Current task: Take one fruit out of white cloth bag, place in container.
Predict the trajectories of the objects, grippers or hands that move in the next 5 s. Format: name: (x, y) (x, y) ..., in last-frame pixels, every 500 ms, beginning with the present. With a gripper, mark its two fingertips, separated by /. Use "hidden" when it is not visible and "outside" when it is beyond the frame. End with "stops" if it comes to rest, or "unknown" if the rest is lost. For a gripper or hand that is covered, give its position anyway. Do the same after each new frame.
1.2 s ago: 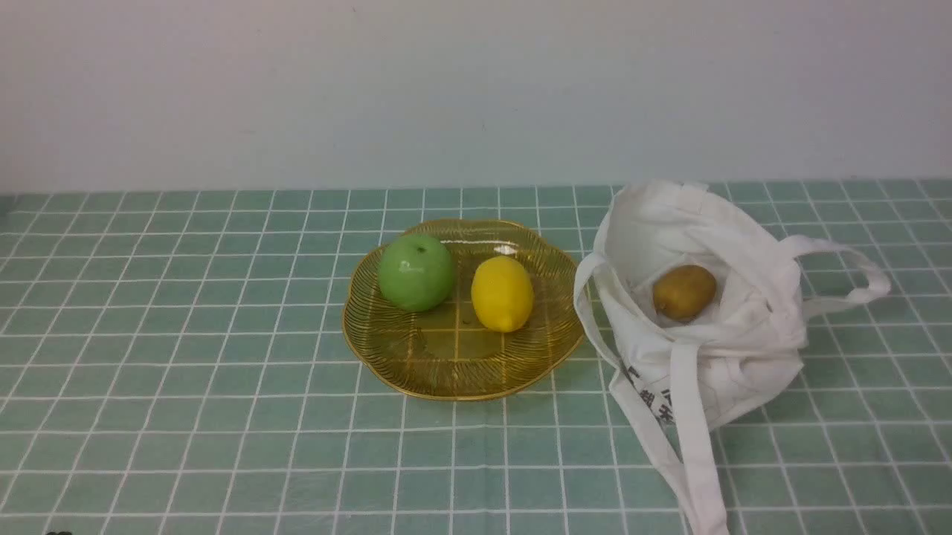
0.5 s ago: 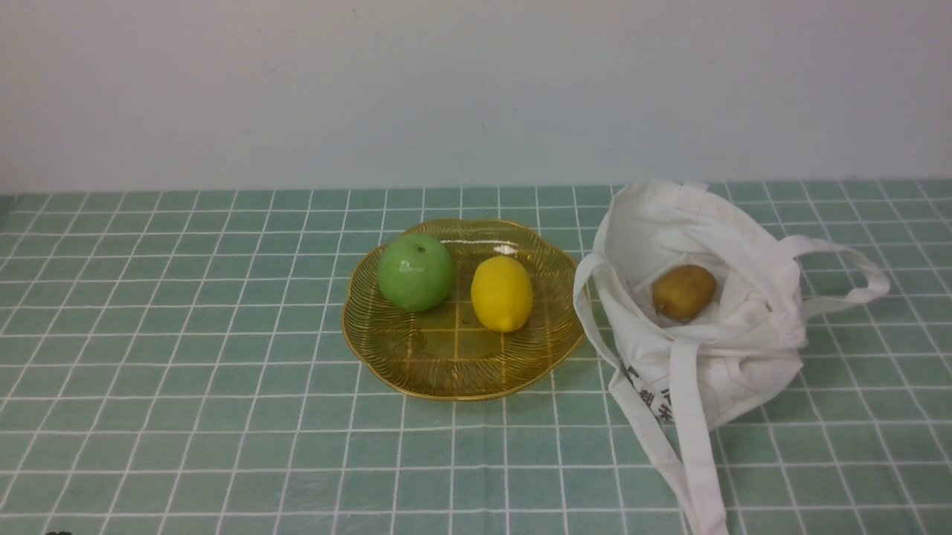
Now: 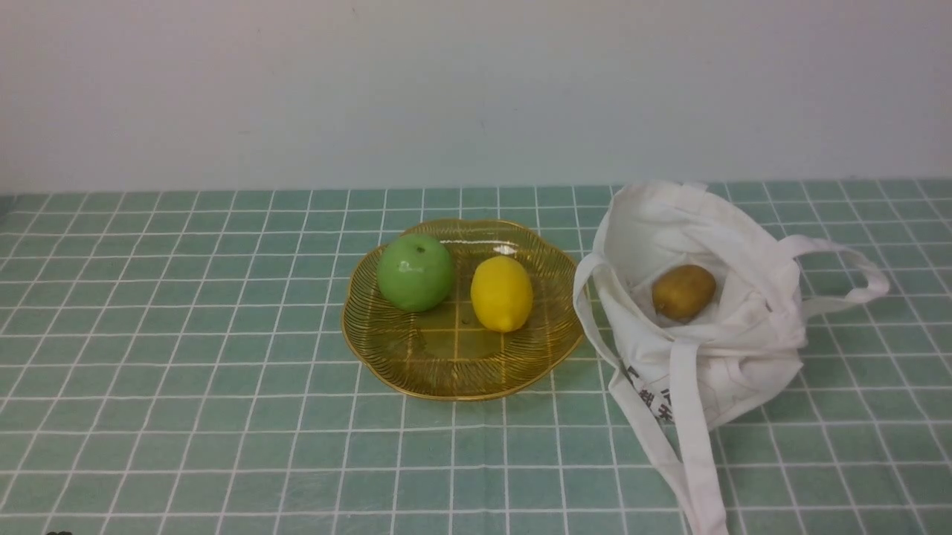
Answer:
brown kiwi: (684, 291) (684, 291) (684, 291) (684, 291) (684, 291) (684, 291) (686, 292) (684, 280) (662, 219) (584, 263) (486, 346)
robot's right gripper: outside outside outside outside (791, 279)/(792, 279) (701, 268)/(711, 268) (669, 275)/(723, 275) (658, 303)/(711, 305) (670, 220)/(730, 223) (487, 312)/(538, 302) (494, 340)/(558, 325)

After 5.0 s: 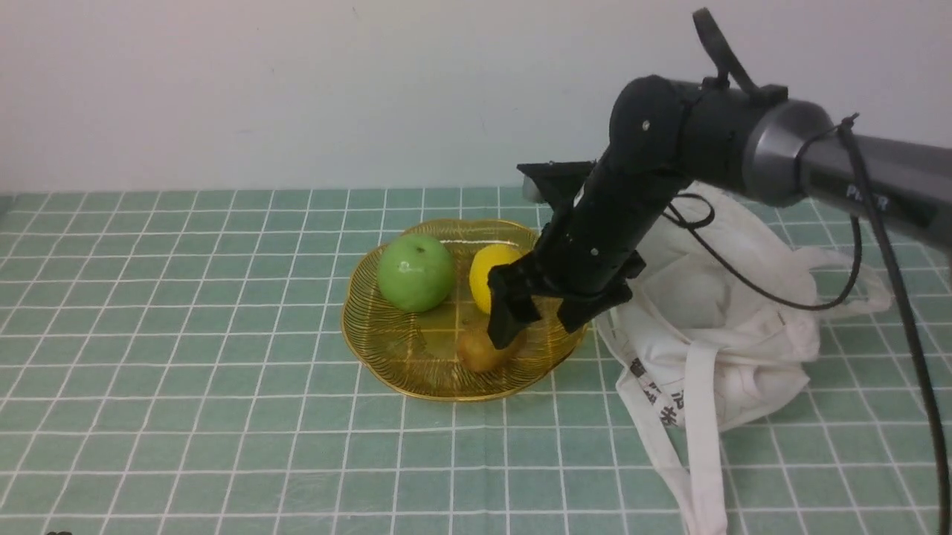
robot's right gripper: (494, 340)/(558, 325) (586, 200)/(619, 186) (902, 211)/(902, 211) (884, 268)/(884, 268) (882, 274)/(882, 274) (930, 388)/(930, 388) outside outside stops

